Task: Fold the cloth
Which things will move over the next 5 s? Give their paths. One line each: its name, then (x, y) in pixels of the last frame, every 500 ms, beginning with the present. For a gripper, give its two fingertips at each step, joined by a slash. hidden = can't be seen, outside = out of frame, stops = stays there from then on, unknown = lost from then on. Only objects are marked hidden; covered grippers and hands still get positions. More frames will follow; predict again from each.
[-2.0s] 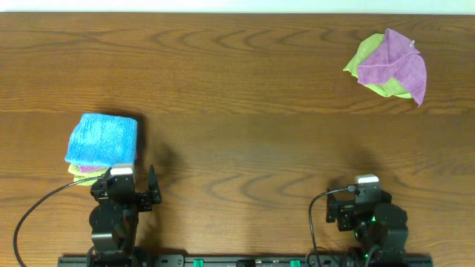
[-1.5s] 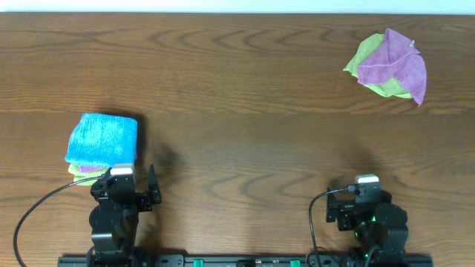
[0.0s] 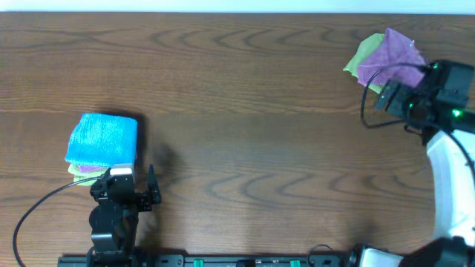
purple cloth: (396, 65) (396, 65) (396, 65) (395, 65) (394, 65) (394, 65) (395, 63) (376, 68) (343, 77) (298, 87) (284, 86)
robot's right gripper: (382, 91)/(417, 109) (404, 58)/(441, 77) (398, 62)/(431, 79) (399, 41)/(431, 59) (390, 52)/(415, 68) (389, 63)/(403, 72) (401, 61)/(401, 61) (379, 53)/(379, 53) (356, 66)/(356, 66) (291, 71)/(291, 71) (318, 70)/(318, 70)

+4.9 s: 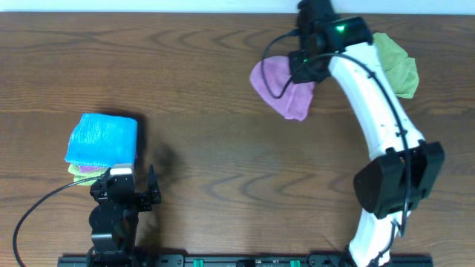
robot's left gripper: (112, 169)/(150, 167) (112, 169)/(150, 167) (113, 170)/(151, 167) (136, 167)/(171, 170) (147, 172)/(176, 169) (157, 143)/(183, 130) (185, 120)/(203, 101) (196, 87)/(218, 67) (223, 60)/(246, 43) (231, 66)/(254, 49) (251, 71)/(276, 57)
robot's right gripper: (307, 73)/(307, 73) (324, 57)/(324, 57) (275, 91)/(275, 91) (232, 108)/(255, 98) (287, 76)/(312, 82) (313, 79)/(336, 90) (327, 76)/(345, 87) (323, 79)/(339, 91) (326, 73)/(342, 85) (317, 75)/(332, 87) (315, 78)/(323, 85)

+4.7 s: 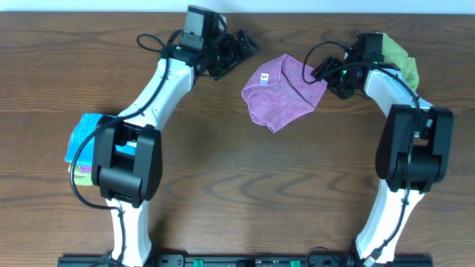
robot's left gripper: (236, 64)/(259, 48) (256, 75)/(283, 62) (257, 80)/(285, 73) (258, 83)/(286, 80) (259, 78)/(288, 87) (251, 69)/(281, 78) (256, 74)/(286, 84) (256, 81)/(282, 90) (268, 80)/(271, 82) (260, 69)/(261, 69) (236, 54)/(237, 54)
robot's right gripper: (313, 73)/(327, 86) (318, 82)/(321, 85) (320, 84)/(320, 84) (320, 84)/(320, 84) (320, 84)/(320, 84) (319, 84)/(319, 84) (319, 84)/(319, 84) (319, 84)/(319, 84) (318, 86)/(318, 86) (318, 90)/(318, 90) (313, 75)/(313, 75)

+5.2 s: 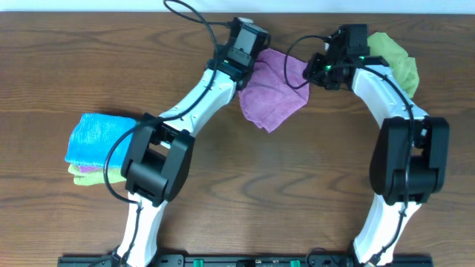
purple cloth: (273, 88) (263, 76) (267, 99) (277, 127) (273, 148) (270, 128) (268, 120) (269, 114) stops
robot's left gripper: (229, 50)/(229, 50) (211, 43)/(212, 43) (207, 77)/(207, 77) (208, 106)/(208, 106) (212, 110)/(213, 110) (216, 97)/(217, 97) (214, 81)/(215, 81) (220, 76)/(220, 76) (203, 68)/(234, 67) (192, 72)/(222, 70) (179, 97)/(211, 88)
robot's right gripper: (305, 72)/(305, 72) (307, 57)/(307, 57) (321, 90)/(321, 90) (335, 120)/(335, 120) (339, 127)/(339, 127) (330, 104)/(330, 104) (318, 83)/(318, 83) (315, 74)/(315, 74) (307, 67)/(331, 67) (310, 65)/(343, 68) (343, 106)/(375, 121)

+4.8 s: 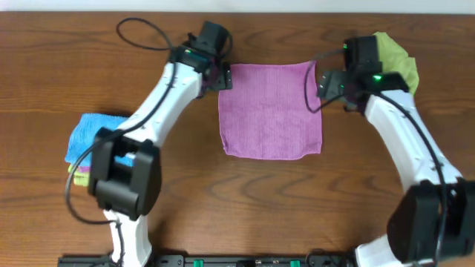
purple cloth: (270, 111) (270, 111) (270, 111) (270, 111) (270, 111) (270, 111) (270, 111) (270, 111) (270, 111) (269, 124) (269, 137)
robot's left gripper: (188, 84)/(221, 80) (182, 117)/(215, 106) (189, 160)/(215, 143) (208, 151)/(229, 132) (214, 151)/(234, 131) (220, 152)/(240, 131) (222, 149)/(236, 136) (229, 145)/(234, 141) (230, 146)/(230, 146) (228, 164)/(229, 164) (221, 179)/(221, 179)
robot's right gripper: (326, 87)/(360, 97) (351, 119)/(384, 135) (342, 158)/(372, 175) (328, 145)/(349, 163) (321, 134)/(337, 152) (308, 133)/(322, 149) (306, 136)/(318, 149) (308, 140)/(314, 147) (312, 145)/(312, 145) (311, 160)/(311, 160) (316, 177)/(316, 177)

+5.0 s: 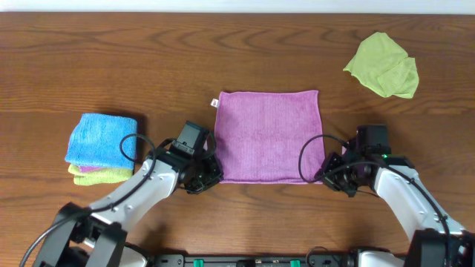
purple cloth: (269, 137) (269, 143) (270, 136) (272, 128) (274, 123) (276, 122) (279, 120) stops
robot's left gripper: (221, 179)/(221, 179) (221, 183)/(221, 182) (220, 170)/(221, 169) (222, 147)/(222, 147) (215, 121)/(216, 121) (212, 114)/(213, 114) (214, 115)/(214, 115) (214, 116)/(214, 115) (212, 122)/(229, 111) (223, 124)/(242, 113) (232, 128)/(247, 116)
robot's right gripper: (316, 177)/(316, 177) (320, 177)/(320, 177) (322, 163)/(322, 163) (323, 151)/(323, 151) (325, 123)/(325, 123) (323, 112)/(323, 112) (325, 101)/(325, 101) (312, 88)/(321, 94) (305, 87)/(325, 99) (303, 87)/(322, 100) (303, 91)/(322, 102)

